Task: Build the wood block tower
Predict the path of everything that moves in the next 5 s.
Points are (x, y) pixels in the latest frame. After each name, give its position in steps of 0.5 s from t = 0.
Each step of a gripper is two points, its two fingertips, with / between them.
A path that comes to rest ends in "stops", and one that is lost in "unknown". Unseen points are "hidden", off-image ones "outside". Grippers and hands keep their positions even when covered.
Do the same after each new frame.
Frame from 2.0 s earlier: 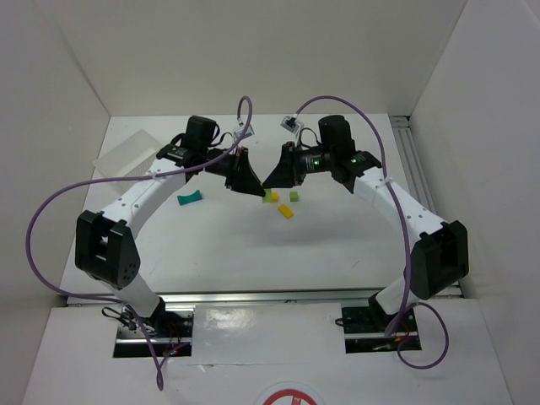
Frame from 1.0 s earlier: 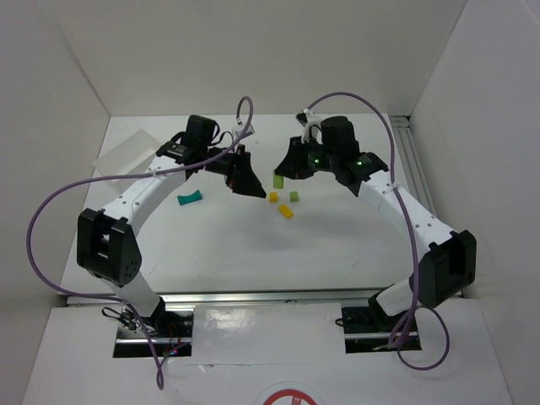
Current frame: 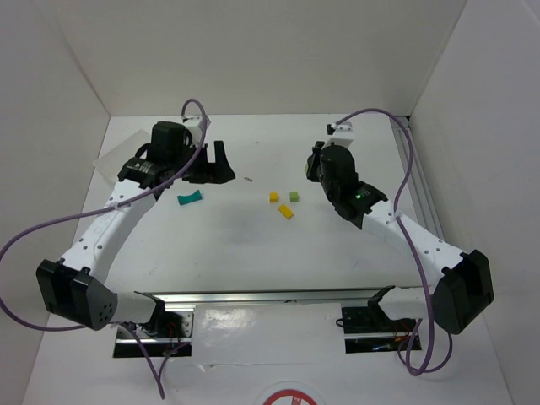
robot's left gripper: (210, 174)/(234, 175) (207, 187)/(232, 187) (207, 186)/(232, 186) (208, 192)/(232, 192) stops
robot's right gripper: (310, 159)/(313, 159) (305, 159)/(309, 160) (305, 159)/(309, 160) (307, 183)/(310, 183) (293, 182)/(297, 182) stops

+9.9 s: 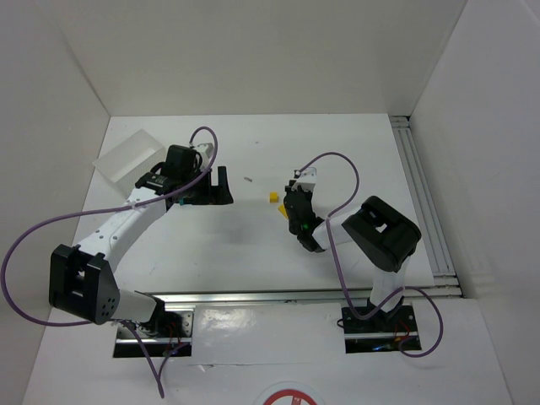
yellow rectangular block: (286, 211) (286, 211) (286, 211) (286, 211) (286, 211) (286, 211) hidden hidden (283, 210) (282, 199) (277, 210)
robot's left gripper: (208, 200)/(232, 200) (208, 200)/(232, 200) (207, 200)/(232, 200) (208, 200)/(232, 200) (208, 200)/(232, 201) (209, 201)/(233, 201) (209, 201)/(233, 201) (209, 201)/(233, 201) (209, 201)/(233, 201) (226, 195)/(245, 194) (252, 202)/(264, 197)
robot's right gripper: (294, 186)/(297, 186) (293, 186)/(297, 186) (293, 186)/(296, 186) (288, 186)/(302, 187) (282, 187)/(308, 187) (281, 185)/(308, 184) (274, 224)/(298, 220) (274, 219)/(294, 213) (281, 215)/(287, 213) (281, 206)/(287, 203) (277, 217)/(283, 213)

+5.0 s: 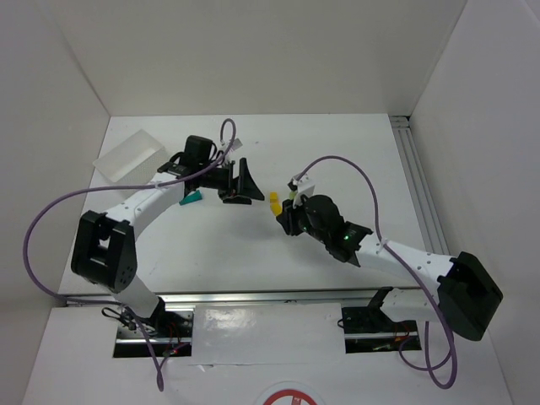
yellow rectangular block: (277, 210) (274, 211) (274, 211) (274, 211) (274, 211) (268, 199) (266, 187) (274, 189) (274, 190) (274, 190) hidden
robot's left gripper: (252, 202)/(264, 197) (262, 203)/(271, 199) (267, 208)/(275, 204) (268, 209)/(275, 205) (271, 209)/(274, 208) (263, 203)/(266, 203) (269, 175)/(273, 175) (271, 181)/(275, 181) (272, 185)/(276, 186) stops
robot's right gripper: (277, 217)/(283, 213) (274, 217)/(280, 214) (274, 217)/(280, 213) (274, 216)/(280, 213) (274, 217)/(280, 213) (274, 219)/(298, 207) (323, 190)/(350, 198) (335, 187)/(360, 198) (335, 192)/(361, 202) stops

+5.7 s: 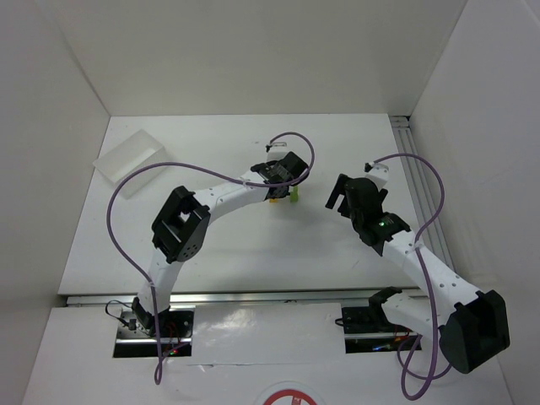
teal arch block: hidden hidden hidden hidden hidden (190, 197) (190, 197) (190, 197) (189, 196) (210, 174) (232, 153)
robot's left gripper: (271, 190)/(275, 190) (272, 191)/(277, 191) (263, 192)/(285, 191) (261, 187)/(285, 186) (245, 174)/(271, 172) (179, 180)/(198, 176) (188, 193)/(203, 189) (194, 195)/(200, 194) (198, 193)/(199, 193) (208, 148)/(209, 147) (228, 146)/(227, 145)
robot's right gripper: (333, 195)/(359, 204) (333, 196)/(358, 205) (331, 196)/(357, 205) (319, 206)/(341, 211) (304, 193)/(324, 196) (297, 182)/(320, 184) (297, 182)/(321, 184) (298, 184)/(322, 186) (298, 184)/(322, 186) (285, 160)/(310, 158) (264, 162)/(283, 149)

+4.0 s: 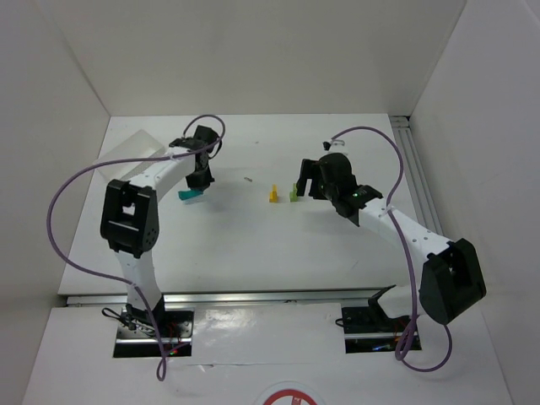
teal arch block: (191, 193) (212, 172) (234, 151) (236, 149) (235, 150) (234, 151) (242, 145) (287, 124) (314, 167) (330, 195) (329, 194)
robot's left gripper: (199, 189)/(201, 189) (213, 151)/(214, 150) (227, 146)/(227, 144) (227, 145)/(226, 144) (227, 146)/(226, 145) (226, 147)/(225, 146) (224, 153)/(221, 143) (198, 145)/(205, 129) (184, 169)/(202, 158) (181, 174)/(201, 164) (184, 176)/(203, 166)
robot's right gripper: (298, 184)/(322, 186) (286, 156)/(310, 154) (261, 165)/(278, 149) (246, 162)/(255, 139) (232, 159)/(237, 139) (232, 158)/(236, 146) (231, 154)/(233, 148) (291, 126)/(297, 122) (331, 182)/(338, 179) (326, 196)/(333, 193) (324, 192)/(339, 189)

